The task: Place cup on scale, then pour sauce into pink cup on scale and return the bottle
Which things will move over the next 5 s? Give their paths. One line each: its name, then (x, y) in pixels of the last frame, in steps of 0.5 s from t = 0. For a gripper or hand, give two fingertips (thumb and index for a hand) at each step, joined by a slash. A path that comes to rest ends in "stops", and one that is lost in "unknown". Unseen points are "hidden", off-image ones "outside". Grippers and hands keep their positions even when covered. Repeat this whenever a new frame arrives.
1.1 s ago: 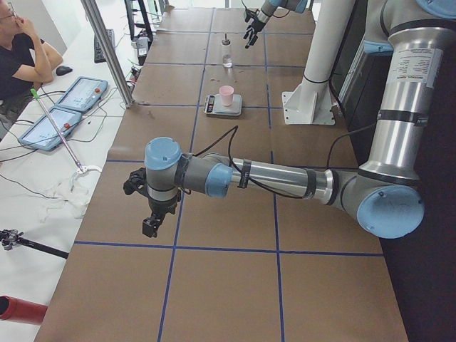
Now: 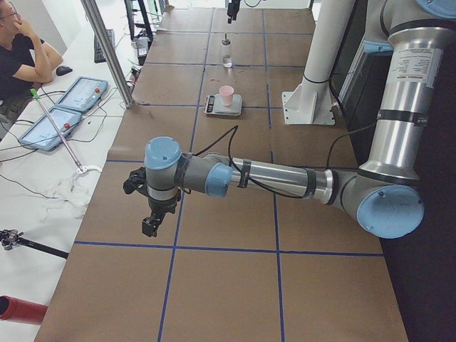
seated person's hand: (17, 24)/(16, 16) (14, 24)/(15, 15) (12, 24)/(13, 15) (10, 24)/(12, 15) (7, 24)/(12, 16) stops
robot's left gripper: (154, 234)/(171, 214) (154, 234)/(171, 213) (155, 235)/(172, 214) (157, 238)/(174, 217) (165, 254)/(179, 231) (188, 272)/(199, 247) (188, 260)/(200, 235) (188, 251)/(200, 227) stops
robot's right gripper: (227, 21)/(232, 19) (216, 9)/(220, 8) (214, 4)/(214, 0) (221, 4)/outside (228, 4)/outside (228, 5)/outside stops

